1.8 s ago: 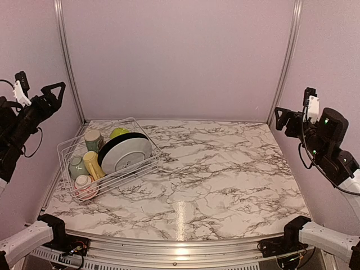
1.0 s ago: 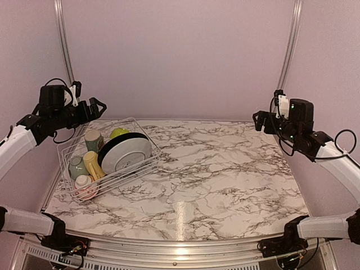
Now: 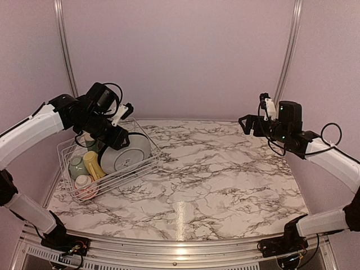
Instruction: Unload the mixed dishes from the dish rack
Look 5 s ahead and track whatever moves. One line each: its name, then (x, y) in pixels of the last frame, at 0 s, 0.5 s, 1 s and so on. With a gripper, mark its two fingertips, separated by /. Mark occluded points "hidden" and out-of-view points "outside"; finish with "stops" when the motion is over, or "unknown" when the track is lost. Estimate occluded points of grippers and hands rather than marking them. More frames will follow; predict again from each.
red and teal floral plate: (127, 157) (127, 157) (127, 157) (127, 157) (127, 157) (125, 154) (126, 148) (127, 143) (127, 139) (130, 135) (135, 133)
robot's left gripper: (118, 139)/(128, 144) (120, 139)/(129, 145) (127, 147)/(132, 151) (127, 148)/(130, 150) (127, 147)/(129, 149) (125, 141)/(127, 142) (126, 138)/(128, 139) (128, 125)/(130, 126) (126, 118)/(128, 118) (130, 114)/(131, 114) (131, 112)/(132, 111)
robot's right gripper: (239, 120)/(257, 122) (239, 121)/(257, 122) (240, 121)/(258, 122) (240, 121)/(258, 122) (240, 121)/(257, 123) (237, 114)/(254, 116) (236, 114)/(254, 115) (234, 116)/(250, 118) (226, 119)/(243, 120) (225, 118)/(241, 120) (218, 122)/(235, 123)

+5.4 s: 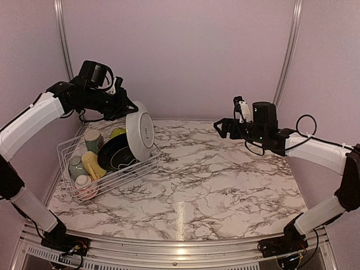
red and teal floral plate: (140, 131) (153, 127) (173, 127) (180, 130) (182, 131) (181, 134) (183, 136) (211, 133) (228, 145) (240, 153) (241, 156)
robot's left gripper: (136, 110)/(137, 109) (143, 106)/(144, 105) (161, 109)/(162, 107) (168, 109)/(168, 108) (169, 116)/(169, 115) (168, 118)/(169, 117) (167, 119)/(173, 103) (157, 99)/(171, 81) (146, 105)/(162, 98) (134, 100)/(152, 96) (126, 104)/(146, 104)
robot's right gripper: (214, 125)/(231, 126) (196, 128)/(216, 123) (182, 138)/(202, 122) (182, 143)/(200, 127) (183, 141)/(195, 131) (186, 136)/(189, 134) (190, 135)/(193, 133) (220, 134)/(222, 135) (242, 152)/(243, 153) (248, 154)/(252, 158) (250, 152)/(260, 159)

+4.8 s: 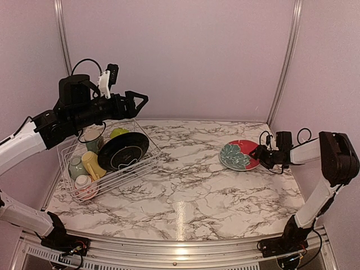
black plate with cream centre: (123, 152) (123, 152) (123, 152) (123, 152) (123, 152) (123, 152) (124, 153) (124, 153) (122, 151) (121, 147) (121, 142)
robot's left gripper: (128, 100)/(147, 99) (116, 110)/(138, 112) (102, 123)/(119, 126) (113, 137)/(124, 140) (118, 138)/(125, 140) (121, 139)/(127, 142) (123, 139)/(126, 141) (127, 141)/(127, 141) (125, 137)/(125, 137) (121, 128)/(121, 128) (122, 125)/(122, 125)
robot's right gripper: (250, 154)/(257, 160) (253, 150)/(269, 157) (240, 146)/(259, 147) (228, 145)/(247, 143) (228, 144)/(247, 142) (228, 143)/(247, 141) (228, 143)/(247, 141) (226, 134)/(244, 132) (222, 135)/(240, 133) (211, 136)/(229, 133) (200, 138)/(217, 136)

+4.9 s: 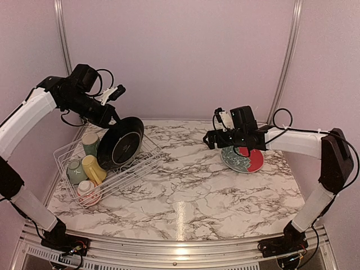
black plate with cream centre: (120, 143) (123, 140) (129, 133) (142, 131) (146, 125) (147, 117) (152, 117) (154, 119) (164, 118) (210, 124) (243, 143)
robot's left gripper: (121, 126)/(122, 126) (125, 120)/(126, 120) (130, 113)/(131, 113) (138, 111)/(139, 111) (138, 105)/(139, 105) (135, 96)/(135, 95) (139, 96)/(139, 95) (139, 98)/(139, 97) (137, 97)/(145, 81) (127, 93)/(140, 78) (126, 104)/(141, 97)
robot's right gripper: (204, 140)/(221, 137) (185, 130)/(200, 133) (164, 127)/(179, 129) (157, 131)/(173, 129) (145, 141)/(166, 130) (145, 134)/(167, 119) (149, 129)/(165, 117) (160, 118)/(163, 117) (170, 118)/(172, 116) (215, 123)/(217, 123) (252, 149)/(253, 150)

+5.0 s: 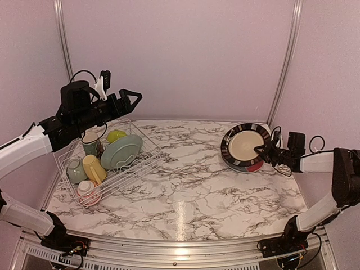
black plate with cream centre: (246, 145) (245, 150) (245, 152) (247, 155) (249, 156) (244, 155) stops
robot's left gripper: (127, 104)/(141, 96) (129, 102)/(143, 95) (130, 103)/(143, 96) (131, 104)/(145, 98) (131, 104)/(146, 97) (126, 108)/(143, 103) (113, 111)/(134, 111) (113, 134)/(129, 137) (116, 137)/(129, 141) (120, 140)/(125, 142) (122, 142)/(127, 144)
robot's right gripper: (255, 148)/(256, 150) (254, 153)/(255, 155) (253, 152)/(255, 156) (256, 151)/(263, 159) (259, 152)/(271, 160) (255, 153)/(267, 160) (257, 147)/(273, 153) (253, 134)/(271, 139) (255, 125)/(272, 130) stops

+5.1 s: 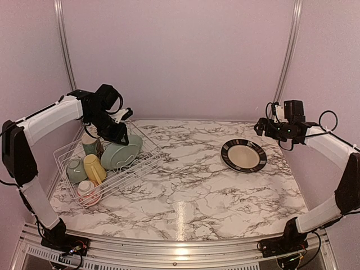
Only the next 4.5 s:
pale green plate: (121, 152) (121, 152) (121, 152) (121, 151) (119, 147) (119, 140) (139, 136) (164, 131) (182, 130) (184, 134)
robot's left gripper: (122, 143)/(127, 144) (125, 144)/(128, 144) (126, 142)/(127, 141) (125, 140)/(127, 140) (124, 134)/(125, 134) (120, 121)/(121, 121) (137, 105)/(138, 105) (176, 125)/(177, 126) (195, 143)/(196, 145) (198, 148)/(199, 150)
robot's right gripper: (254, 128)/(272, 132) (254, 128)/(271, 133) (254, 128)/(271, 133) (253, 128)/(270, 133) (253, 128)/(269, 133) (252, 129)/(269, 134) (251, 129)/(267, 135) (242, 124)/(254, 134) (213, 121)/(220, 134) (200, 130)/(204, 139)

